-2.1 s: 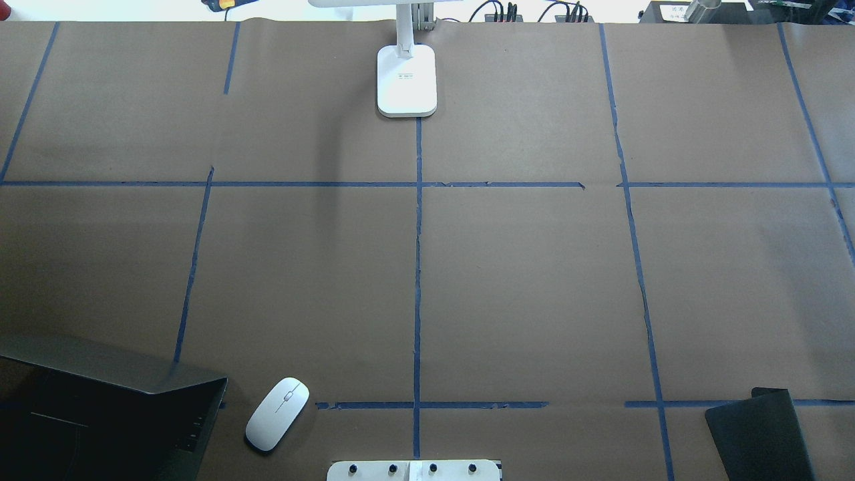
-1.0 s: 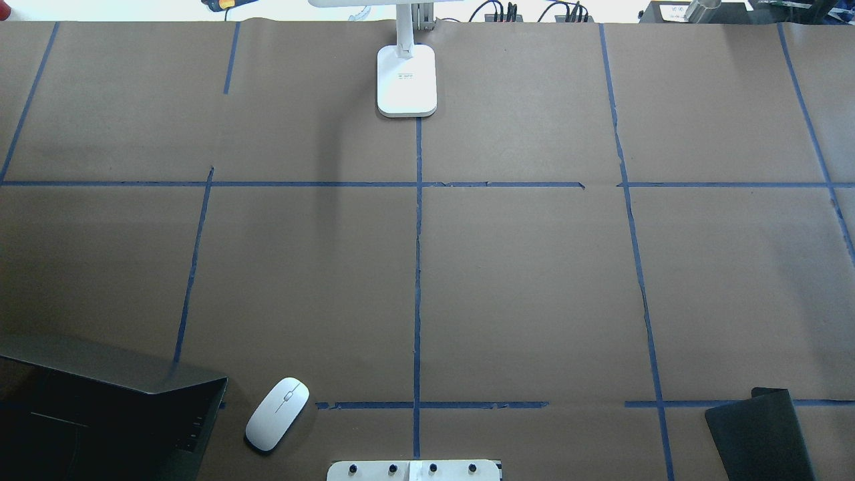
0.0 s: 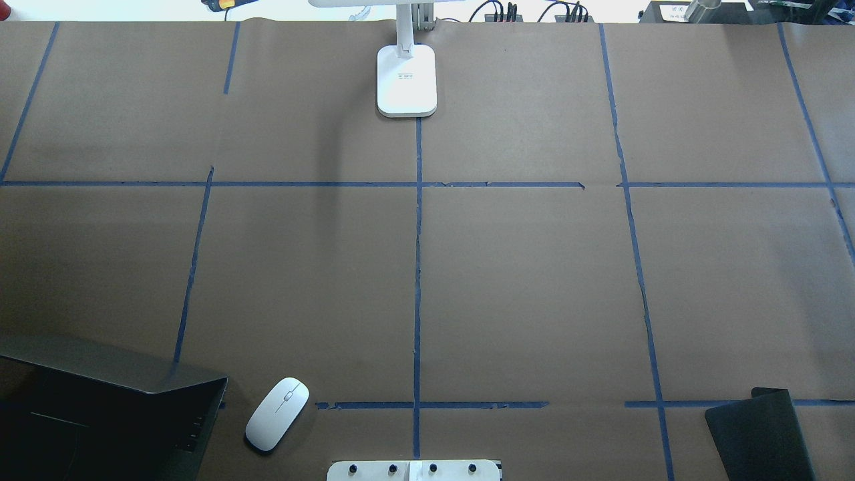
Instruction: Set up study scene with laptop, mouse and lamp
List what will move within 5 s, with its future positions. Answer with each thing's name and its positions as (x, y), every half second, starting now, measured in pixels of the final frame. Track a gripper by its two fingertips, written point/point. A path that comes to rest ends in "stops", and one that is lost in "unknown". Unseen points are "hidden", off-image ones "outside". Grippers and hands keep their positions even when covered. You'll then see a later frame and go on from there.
grey laptop: (104, 417) (104, 417) (104, 417) (104, 417) (105, 417) (107, 419) (107, 422) (161, 322) (240, 255) (313, 199) (343, 197)
robot's left gripper: outside outside outside outside/(34, 315) (21, 409)/(69, 345) (56, 400)/(78, 370) (73, 345)/(75, 342) (115, 251)/(117, 247) (224, 174)/(225, 171) (298, 131)/(298, 128) (338, 129)/(338, 126)

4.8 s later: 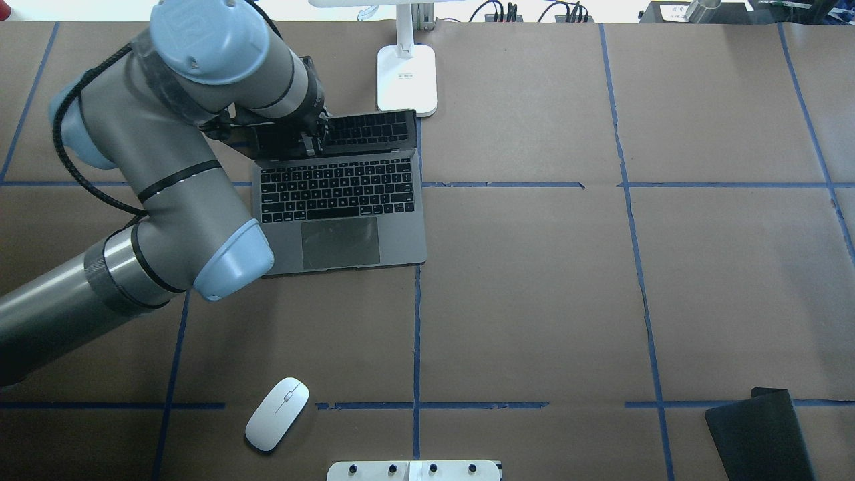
grey laptop: (338, 194) (352, 204) (351, 201) (349, 198) stops
black mouse pad: (761, 440) (761, 440) (761, 440) (761, 440) (761, 440) (761, 440) (761, 440) (761, 440) (761, 440) (757, 441) (713, 411)
robot's left gripper: (327, 126)/(326, 123) (354, 139)/(354, 136) (356, 139)/(356, 135) (344, 119)/(352, 73) (322, 139)/(337, 81) (257, 188)/(285, 128) (216, 251)/(257, 200) (220, 293)/(265, 245) stops
robot's right gripper: outside outside outside outside outside outside (782, 324)/(830, 331) (761, 370)/(812, 380) (767, 397)/(814, 404) (776, 403)/(791, 405) (738, 380)/(739, 380)

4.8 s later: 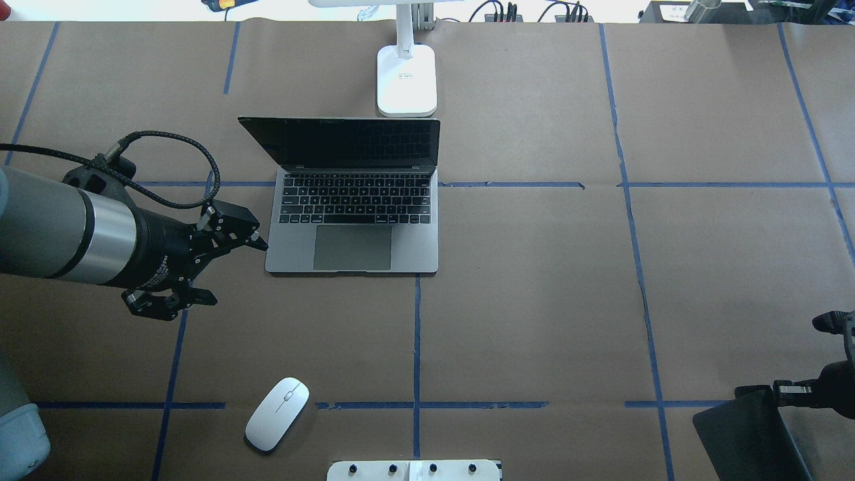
black mouse pad: (752, 440) (641, 360) (552, 290) (523, 246) (511, 224) stops
robot's left gripper: (216, 296)/(262, 246) (213, 297)/(259, 247) (211, 302)/(258, 253) (212, 324)/(266, 286) (188, 335)/(251, 334) (205, 372)/(261, 392) (234, 381)/(278, 418) (272, 380)/(314, 415) (269, 381)/(310, 416) (259, 392)/(299, 426) (258, 399)/(298, 434)
robot's right gripper: (763, 395)/(764, 395) (671, 333)/(672, 333) (578, 238)/(579, 238) (552, 198)/(552, 198) (549, 184)/(554, 188) (548, 164)/(578, 185) (607, 153)/(643, 180) (667, 157)/(705, 182) stops

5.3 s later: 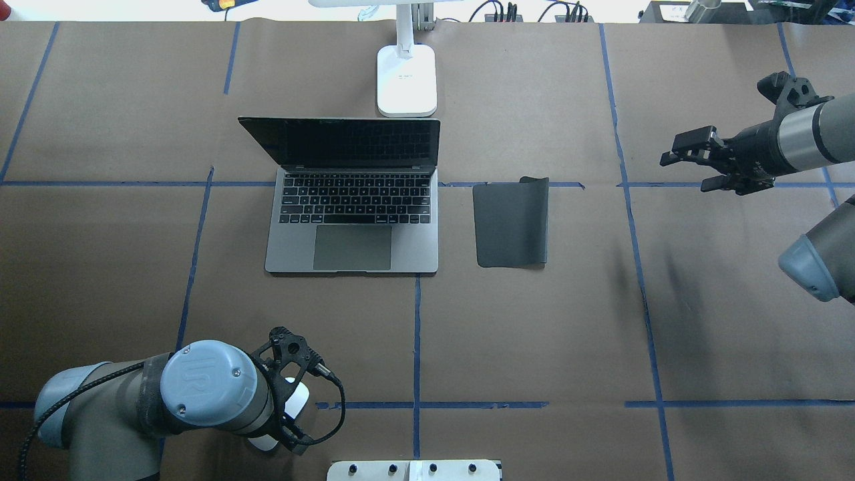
white computer mouse: (277, 414) (279, 415) (280, 422) (351, 376) (426, 326) (502, 277) (523, 253) (521, 240) (518, 232) stops
robot's left gripper: (259, 402)/(299, 437) (268, 405)/(300, 435) (274, 410)/(300, 434) (328, 389)/(359, 408) (419, 343)/(454, 352) (491, 275)/(525, 278) (512, 250)/(544, 251) (507, 241)/(538, 241) (502, 222)/(550, 221) (493, 199)/(545, 195) (377, 235)/(435, 233)
robot's right gripper: (669, 161)/(707, 185) (669, 161)/(707, 186) (671, 162)/(709, 186) (687, 157)/(725, 183) (697, 156)/(734, 183) (699, 159)/(736, 186) (699, 161)/(737, 188) (700, 161)/(737, 188) (701, 162)/(739, 189) (723, 171)/(761, 198) (811, 215)/(854, 231)

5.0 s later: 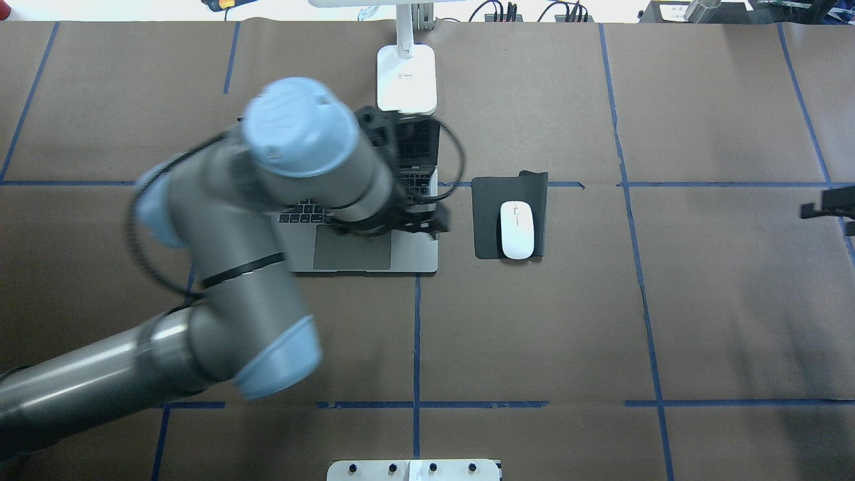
robot's left gripper: (380, 234)/(437, 232) (204, 247)/(262, 262) (9, 218)/(63, 245) outside outside outside outside outside outside outside outside
robot's right gripper: (810, 214)/(853, 231) outside outside outside outside outside outside outside outside outside outside

